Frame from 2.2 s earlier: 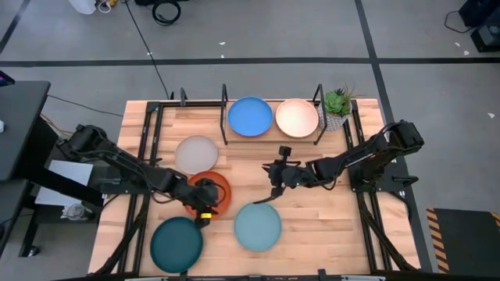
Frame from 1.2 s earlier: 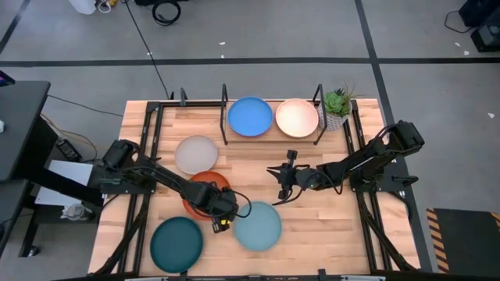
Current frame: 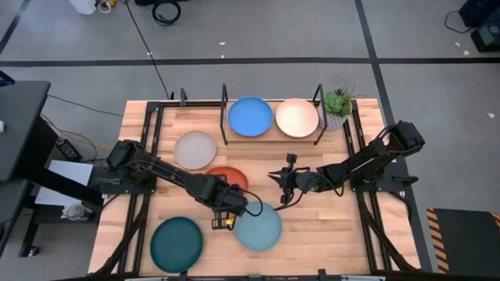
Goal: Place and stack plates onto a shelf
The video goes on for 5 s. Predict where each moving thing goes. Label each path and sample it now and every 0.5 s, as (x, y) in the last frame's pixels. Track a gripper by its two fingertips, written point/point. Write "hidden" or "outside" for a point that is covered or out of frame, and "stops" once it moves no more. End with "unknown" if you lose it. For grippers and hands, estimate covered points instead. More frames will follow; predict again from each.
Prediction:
orange plate: (226, 186) (232, 181) (242, 176) (241, 172) (241, 169) (241, 169) (242, 168) (247, 168) (260, 152) (279, 123) (268, 115)
robot's left gripper: (224, 205)/(224, 205) (229, 198)/(229, 198) (239, 194)/(239, 194) (241, 193)/(241, 193) (240, 193)/(240, 195) (230, 185)/(230, 187) (234, 188)/(234, 191) (235, 195)/(235, 198) stops
robot's right gripper: (268, 175)/(268, 173) (266, 187)/(265, 183) (264, 194)/(262, 184) (258, 190)/(256, 184) (258, 188)/(258, 186) (256, 190)/(253, 182) (259, 184)/(257, 180) (260, 184)/(260, 184) (274, 181)/(273, 181) (284, 144)/(284, 143) (272, 137)/(272, 136)

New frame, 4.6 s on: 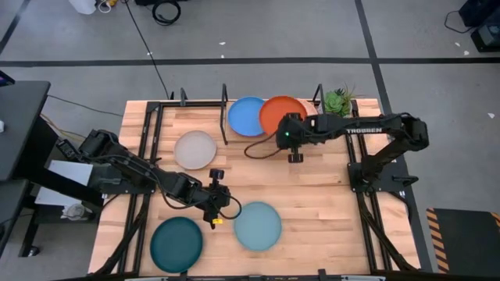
orange plate: (283, 117) (264, 114) (257, 114) (254, 115) stops
grey plate: (195, 150) (195, 150) (195, 150) (195, 150) (195, 150) (195, 150) (195, 150) (195, 149) (196, 148) (204, 155) (220, 162)
robot's left gripper: (230, 194)/(229, 196) (232, 195)/(231, 197) (229, 198)/(229, 200) (229, 195)/(229, 197) (229, 195)/(229, 197) (219, 188)/(219, 191) (206, 173)/(206, 175) (205, 159)/(207, 166) (204, 161)/(205, 167) (204, 168)/(205, 169) (219, 188)/(219, 189)
robot's right gripper: (284, 140)/(284, 140) (268, 137)/(268, 136) (256, 132)/(256, 131) (254, 139)/(253, 137) (254, 134)/(254, 129) (260, 155)/(259, 149) (269, 172)/(268, 167) (271, 180)/(271, 174) (272, 183)/(271, 177) (272, 182)/(271, 176) (277, 181)/(276, 176)

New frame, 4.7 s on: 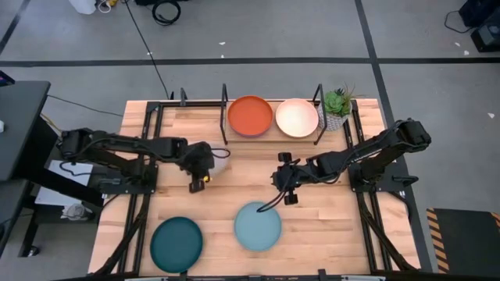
grey plate: (209, 159) (228, 164) (246, 169) (257, 172) (258, 172) (259, 172) (261, 166) (277, 138) (295, 118) (297, 114) (295, 119)
robot's left gripper: (209, 178)/(209, 178) (230, 184)/(230, 185) (242, 189)/(242, 190) (242, 190)/(241, 191) (241, 190)/(241, 191) (242, 188)/(242, 189) (246, 176)/(243, 185) (235, 180)/(232, 189) (228, 184)/(226, 192) (226, 187)/(224, 195) (226, 187)/(224, 195)
robot's right gripper: (272, 184)/(271, 178) (282, 176)/(282, 170) (278, 178)/(277, 170) (271, 187)/(268, 174) (270, 187)/(268, 181) (271, 187)/(270, 187) (271, 188)/(271, 187) (277, 162)/(277, 162) (286, 137)/(286, 136) (287, 130)/(287, 129) (286, 136)/(287, 134)

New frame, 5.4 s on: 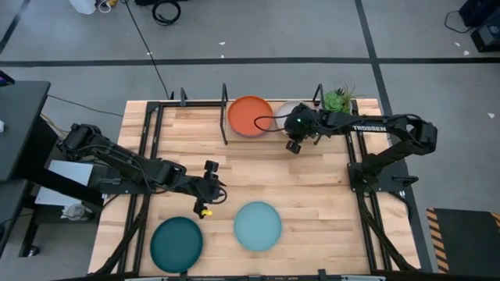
light blue plate: (258, 226) (258, 226) (258, 226) (257, 226) (257, 225) (256, 225) (252, 212) (250, 197) (249, 177) (257, 179) (262, 181)
robot's left gripper: (226, 186)/(224, 195) (227, 187)/(226, 195) (231, 208)/(228, 216) (237, 227)/(231, 234) (238, 227)/(232, 233) (237, 227)/(232, 231) (235, 228)/(235, 228) (239, 211)/(238, 212) (243, 198)/(242, 199) (250, 198)/(250, 200) (253, 200)/(253, 201)
robot's right gripper: (287, 135)/(288, 132) (274, 167)/(274, 163) (269, 182)/(269, 177) (273, 183)/(274, 179) (275, 186)/(275, 182) (275, 186)/(275, 182) (275, 186)/(275, 182) (273, 186)/(274, 182) (272, 189)/(271, 181) (274, 192)/(271, 183) (275, 186)/(274, 182)

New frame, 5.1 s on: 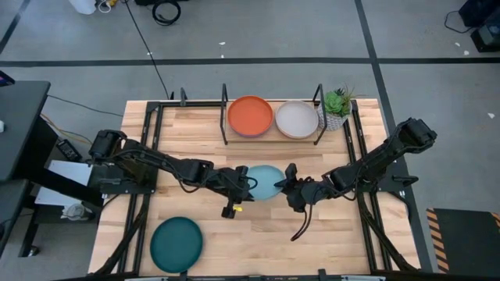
light blue plate: (263, 182) (266, 163) (269, 143) (277, 122) (289, 118) (294, 119) stops
robot's left gripper: (253, 200)/(253, 201) (247, 185)/(245, 195) (239, 182)/(237, 192) (235, 182)/(234, 192) (235, 182)/(233, 192) (235, 182)/(233, 192) (235, 182)/(233, 192) (233, 182)/(231, 192) (232, 182)/(231, 192) (221, 198)/(220, 207) (205, 213)/(207, 221)
robot's right gripper: (275, 187)/(274, 184) (275, 186)/(274, 183) (273, 172)/(273, 169) (283, 138)/(284, 135) (293, 131)/(294, 128) (295, 138)/(296, 131) (284, 142)/(287, 133) (285, 130)/(289, 122) (282, 130)/(286, 122) (270, 159)/(272, 150) (273, 172)/(273, 163)

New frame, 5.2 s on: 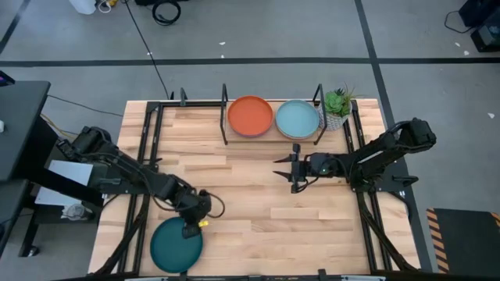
dark teal plate: (177, 244) (182, 244) (187, 243) (192, 242) (213, 224) (234, 206) (243, 200) (248, 197) (250, 193) (249, 189) (253, 163)
robot's left gripper: (198, 219)/(199, 227) (189, 218)/(189, 227) (188, 219)/(188, 225) (194, 214)/(194, 214) (212, 195)/(212, 195) (224, 184)/(224, 185) (227, 179)/(227, 180) (233, 178)/(233, 178) (239, 175)/(240, 175) (243, 167)/(244, 170) (242, 144)/(244, 151)
robot's right gripper: (273, 171)/(273, 162) (272, 169)/(273, 160) (272, 169)/(273, 160) (272, 169)/(273, 160) (273, 178)/(272, 169) (272, 187)/(271, 179) (269, 191)/(265, 182) (267, 192)/(263, 186) (265, 187)/(263, 183) (265, 189)/(264, 187) (267, 175)/(265, 172)

